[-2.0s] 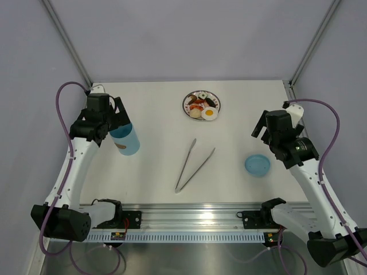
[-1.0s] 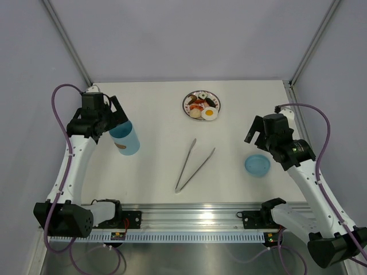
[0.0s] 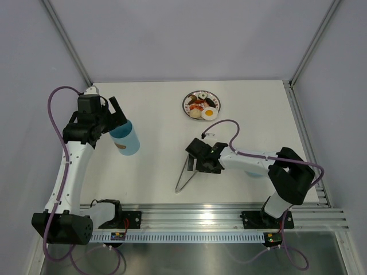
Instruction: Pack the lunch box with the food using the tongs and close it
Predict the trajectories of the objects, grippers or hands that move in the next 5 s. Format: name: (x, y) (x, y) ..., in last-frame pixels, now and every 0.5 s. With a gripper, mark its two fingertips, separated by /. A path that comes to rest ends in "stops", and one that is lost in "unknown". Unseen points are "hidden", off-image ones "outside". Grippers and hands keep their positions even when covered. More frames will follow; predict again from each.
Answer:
metal tongs: (192, 165) (195, 168) (198, 171) (198, 171) (196, 171) (192, 169) (197, 166) (210, 157) (213, 155) (211, 157) (211, 158)
robot's right gripper: (193, 168)/(211, 170) (202, 167)/(205, 167) (200, 158)/(213, 155) (189, 173)/(207, 168) (189, 183)/(205, 178) (184, 176)/(201, 173) (193, 173)/(195, 173) (211, 157)/(213, 157) (212, 160)/(216, 160) (206, 162)/(217, 160) (204, 163)/(221, 161)

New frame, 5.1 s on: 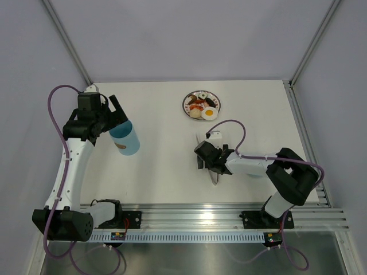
blue cylindrical lunch box: (124, 137) (124, 137) (124, 137) (124, 137) (127, 135) (138, 128) (139, 127) (147, 125) (159, 121) (161, 120) (165, 120)
metal tongs: (211, 158) (210, 157) (217, 151) (222, 147) (222, 148) (220, 149) (220, 146) (215, 133) (214, 126) (213, 126) (210, 122)
robot's left gripper: (106, 126)/(125, 116) (104, 127)/(123, 117) (91, 136)/(105, 120) (97, 157)/(103, 144) (109, 155)/(114, 144) (118, 143)/(125, 132) (116, 145)/(122, 134) (129, 141)/(136, 130) (140, 134)/(148, 126) (137, 131)/(146, 122) (146, 134)/(156, 126)
robot's right gripper: (203, 162)/(220, 161) (210, 162)/(212, 162) (216, 149)/(218, 149) (221, 150)/(223, 150) (221, 151)/(223, 151) (219, 153)/(221, 153) (219, 150)/(221, 150) (214, 135)/(216, 135) (213, 128)/(215, 128) (209, 127)/(214, 127) (206, 124)/(212, 125)

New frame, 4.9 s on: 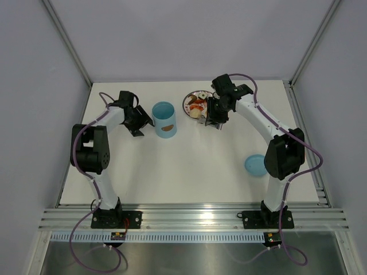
metal tongs: (210, 123) (213, 120) (219, 118) (214, 117) (208, 114) (206, 117) (207, 115) (198, 103) (188, 111) (185, 116) (193, 111)
round beige bun: (196, 113) (196, 113) (196, 113) (196, 113) (196, 113) (196, 113) (195, 110) (182, 94) (172, 103) (170, 117) hidden
robot's left gripper: (144, 134)/(153, 126) (146, 133)/(157, 125) (145, 135)/(156, 128) (146, 135)/(157, 128) (145, 135)/(157, 128) (138, 132)/(150, 124) (135, 131)/(148, 123) (128, 129)/(141, 120) (126, 134)/(139, 125) stops
robot's right gripper: (206, 125)/(212, 125) (209, 122)/(215, 122) (215, 120)/(222, 121) (212, 115)/(219, 117) (203, 114)/(212, 115) (202, 119)/(210, 119) (206, 117)/(210, 117) (194, 105)/(197, 105) (183, 115)/(186, 114) (180, 118)/(188, 117) (181, 113)/(189, 112)

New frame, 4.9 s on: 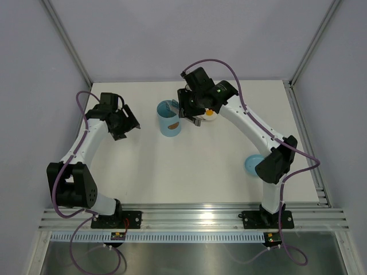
metal tongs: (183, 113) (219, 105) (224, 121) (222, 119) (221, 118) (221, 118) (221, 119) (220, 121) (218, 120) (218, 116) (218, 116)
robot's right gripper: (180, 116)/(188, 115) (215, 106)/(223, 108) (220, 122)/(227, 126) (219, 118)/(227, 124) (217, 118)/(226, 124) (217, 117)/(226, 123) (219, 119)/(228, 125) (216, 121)/(224, 128) (215, 120)/(223, 126) (215, 115)/(223, 121) (214, 115)/(221, 120)

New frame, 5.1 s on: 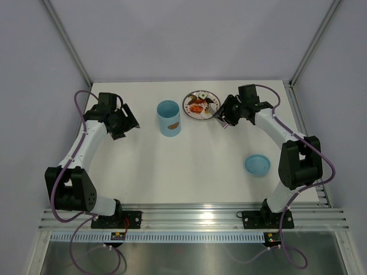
metal tongs: (217, 117) (216, 116) (216, 114) (216, 110) (215, 103) (197, 98) (182, 111) (183, 113) (183, 113) (196, 106) (215, 102)
toy fried egg: (208, 111) (207, 109) (206, 108) (205, 103) (201, 93) (179, 85) (163, 106) (167, 107) (168, 114) (168, 119) (168, 119)
robot's right gripper: (214, 116)/(220, 121) (213, 116)/(217, 120) (213, 116)/(216, 119) (214, 111)/(217, 114) (215, 100)/(218, 103) (192, 99)/(196, 100) (180, 113)/(183, 114) (182, 116)/(186, 116) (180, 117)/(189, 119) (184, 104)/(189, 105) (213, 103)/(218, 105)

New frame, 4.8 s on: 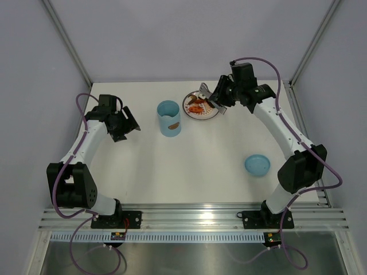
metal tongs: (213, 99) (216, 105) (217, 105) (216, 107) (217, 110) (219, 111) (212, 103) (193, 105) (185, 112) (182, 111) (184, 108)
dark oblong food piece: (210, 103) (210, 103) (210, 103) (210, 103) (211, 104) (211, 106) (202, 95) (178, 96) (169, 105) (170, 114) (170, 116)
robot's right gripper: (209, 100)/(214, 101) (214, 107)/(221, 108) (215, 106)/(223, 107) (214, 111)/(222, 110) (215, 111)/(221, 111) (219, 112)/(225, 112) (215, 106)/(220, 106) (188, 108)/(194, 107) (183, 117)/(189, 115) (180, 114)/(189, 112) (183, 111)/(186, 110)

